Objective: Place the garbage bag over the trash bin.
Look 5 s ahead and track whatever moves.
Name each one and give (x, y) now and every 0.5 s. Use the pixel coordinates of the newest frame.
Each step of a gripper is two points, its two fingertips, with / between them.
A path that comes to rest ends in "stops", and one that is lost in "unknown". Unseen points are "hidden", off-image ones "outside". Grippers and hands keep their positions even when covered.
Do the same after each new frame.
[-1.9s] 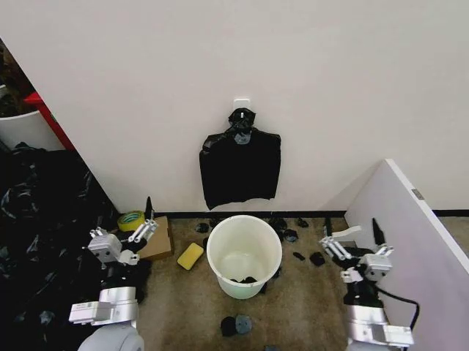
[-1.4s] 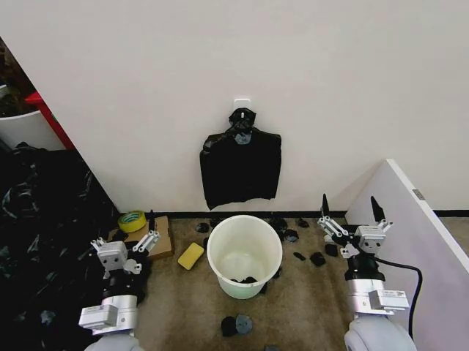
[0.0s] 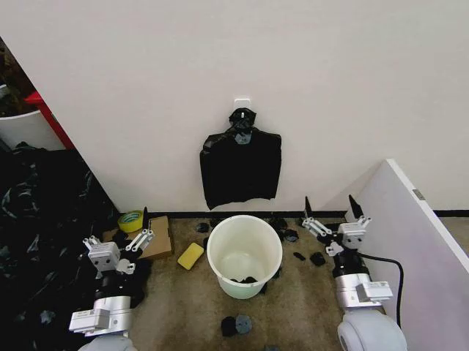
robot's left gripper: (103, 214)/(144, 210) (97, 218)/(139, 213) (93, 220)/(136, 214) (88, 224)/(131, 217) (87, 226)/(129, 218) (88, 227)/(129, 219) (86, 229)/(127, 219) (85, 230)/(126, 220) (87, 231)/(129, 222) (87, 231)/(129, 221) (82, 220)/(123, 209)
robot's right gripper: (345, 197)/(308, 200) (314, 187)/(283, 190) (264, 153)/(248, 142) (240, 140)/(230, 124) (240, 143)/(232, 132) (247, 144)/(237, 130) (246, 136)/(243, 131) (248, 134)/(248, 134) (244, 150)/(244, 150) (243, 167)/(243, 167) (234, 222)/(234, 222)

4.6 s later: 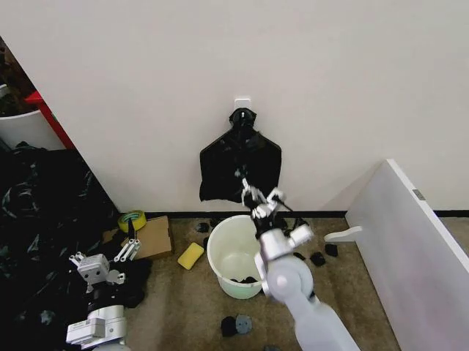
black garbage bag: (239, 167) (237, 171) (235, 175) (237, 177) (240, 177) (241, 177) (241, 177) (242, 178) (244, 178) (254, 178) (247, 178)
robot's left gripper: (87, 230)/(128, 221) (81, 219)/(123, 209) (80, 217)/(122, 207) (78, 217)/(121, 206) (84, 221)/(124, 211) (86, 220)/(125, 210) (91, 222)/(129, 212) (91, 221)/(129, 212) (91, 221)/(129, 211) (93, 217)/(131, 208) (135, 187)/(166, 192)
robot's right gripper: (242, 173)/(242, 173) (233, 228)/(233, 228) (231, 255)/(231, 255) (260, 211)/(254, 214) (282, 179)/(259, 189) (280, 174)/(261, 186) (290, 174)/(270, 188) (284, 170)/(263, 186) (274, 175)/(264, 183) (277, 184)/(276, 184) (263, 193)/(263, 193)

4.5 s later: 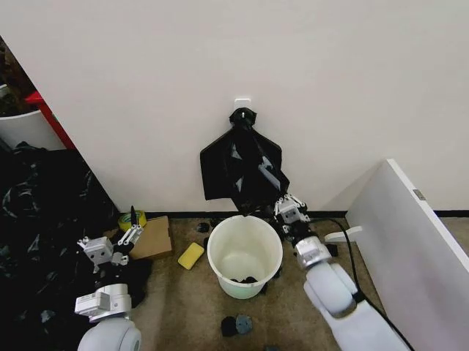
black garbage bag: (254, 178) (247, 178) (242, 177) (243, 177) (245, 176) (246, 178) (245, 183) (242, 193) (241, 207) (243, 220) (243, 229)
robot's left gripper: (93, 217)/(131, 208) (135, 187)/(166, 192) (187, 162)/(209, 180) (208, 164)/(223, 189) (210, 169)/(219, 184) (215, 168)/(217, 170) (217, 184)/(217, 184) (213, 207)/(213, 207) (189, 188)/(189, 188) (205, 204)/(205, 204) (209, 219)/(209, 219)
robot's right gripper: (277, 184)/(276, 184) (263, 193)/(263, 193) (253, 185)/(253, 185) (251, 183)/(251, 184) (253, 181)/(253, 181) (255, 180)/(255, 180) (264, 195)/(264, 195) (263, 222)/(263, 222) (278, 219)/(278, 219) (276, 206)/(276, 206) (270, 209)/(270, 209)

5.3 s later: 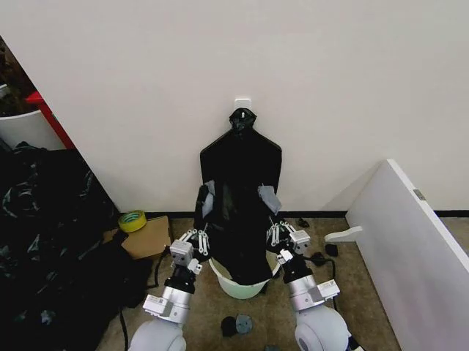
black garbage bag: (239, 229) (244, 230) (246, 236) (242, 255) (239, 261) (236, 263) (234, 265) (237, 266) (237, 275) (238, 277) (238, 279)
robot's left gripper: (206, 212)/(206, 212) (214, 224)/(214, 224) (214, 241)/(214, 241) (212, 257)/(212, 257) (196, 272)/(196, 272) (192, 277)/(192, 277) (193, 280)/(193, 280) (197, 286)/(197, 286) (198, 291)/(198, 291) (202, 289)/(202, 289) (199, 289)/(202, 290)
robot's right gripper: (269, 206)/(269, 206) (273, 206)/(272, 206) (278, 230)/(278, 230) (268, 268)/(268, 268) (273, 282)/(272, 282) (275, 286)/(275, 286) (281, 286)/(281, 286) (291, 274)/(291, 274) (288, 287)/(288, 287) (288, 280)/(288, 280) (288, 282)/(285, 283)

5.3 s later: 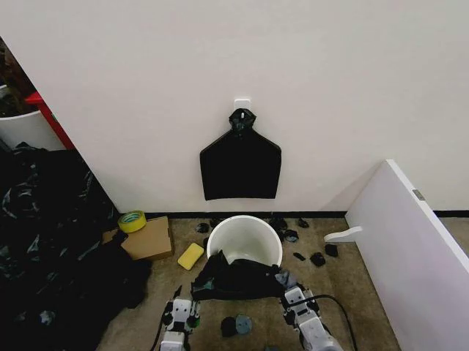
black garbage bag: (239, 279) (234, 272) (232, 276) (229, 276) (228, 276) (229, 276) (227, 272) (224, 265) (220, 257) (223, 255) (228, 254)
white trash bin: (244, 256) (244, 256) (244, 256) (244, 256) (244, 256) (244, 256) (244, 254) (244, 251) (243, 247) (249, 250) (256, 254)
robot's left gripper: (185, 294)/(199, 295) (163, 265)/(197, 270) (150, 285)/(185, 287) (159, 296)/(191, 297) (160, 293)/(193, 294) (181, 247)/(216, 253) (102, 218)/(138, 208) (103, 221)/(139, 211) (115, 224)/(150, 214) (120, 223)/(154, 213) (124, 226)/(158, 217)
robot's right gripper: (294, 285)/(281, 291) (306, 251)/(275, 262) (302, 242)/(270, 252) (284, 249)/(254, 261) (254, 248)/(227, 268) (273, 207)/(246, 222) (262, 217)/(244, 231) (260, 220)/(252, 228) (268, 224)/(267, 225) (292, 252)/(292, 252) (291, 262)/(288, 261)

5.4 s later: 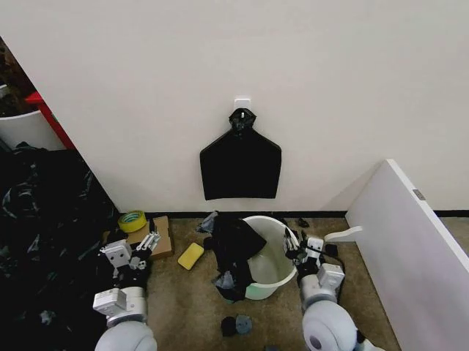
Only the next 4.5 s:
black garbage bag: (232, 253) (232, 253) (233, 253) (235, 252) (237, 251) (239, 250) stops
robot's left gripper: (114, 229)/(148, 219) (116, 241)/(147, 229) (119, 246)/(151, 235) (140, 250)/(170, 240) (171, 256)/(197, 247) (195, 252)/(219, 243) (207, 252)/(232, 246) (214, 247)/(239, 243) (220, 251)/(235, 250) (222, 249)/(224, 249)
robot's right gripper: (299, 228)/(284, 225) (244, 232)/(215, 243) (243, 239)/(226, 246) (244, 243)/(242, 243) (264, 241)/(264, 241) (276, 240)/(276, 240) (271, 244)/(270, 244) (271, 244)/(271, 244) (270, 244)/(270, 245) (273, 240)/(273, 240)

